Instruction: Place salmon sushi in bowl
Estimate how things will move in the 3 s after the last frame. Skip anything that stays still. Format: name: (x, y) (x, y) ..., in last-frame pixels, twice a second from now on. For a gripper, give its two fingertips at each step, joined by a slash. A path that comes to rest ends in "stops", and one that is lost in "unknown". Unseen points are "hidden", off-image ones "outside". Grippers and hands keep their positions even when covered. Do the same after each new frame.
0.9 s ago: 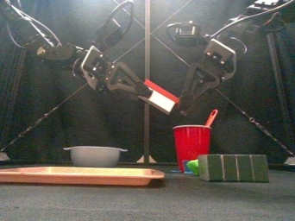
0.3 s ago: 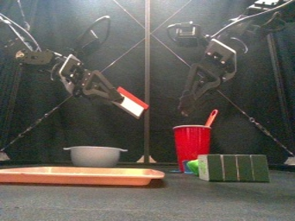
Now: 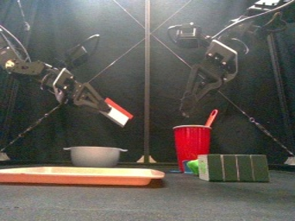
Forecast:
salmon sushi toy: (117, 112) (108, 124) (107, 137) (107, 138) (106, 138) hidden hidden
left gripper: (109, 110)/(108, 112) (101, 122)/(101, 124) (100, 136)/(100, 137) (100, 136)/(100, 137) (100, 137)/(100, 138) (99, 138)/(101, 137) (97, 140)/(103, 136)

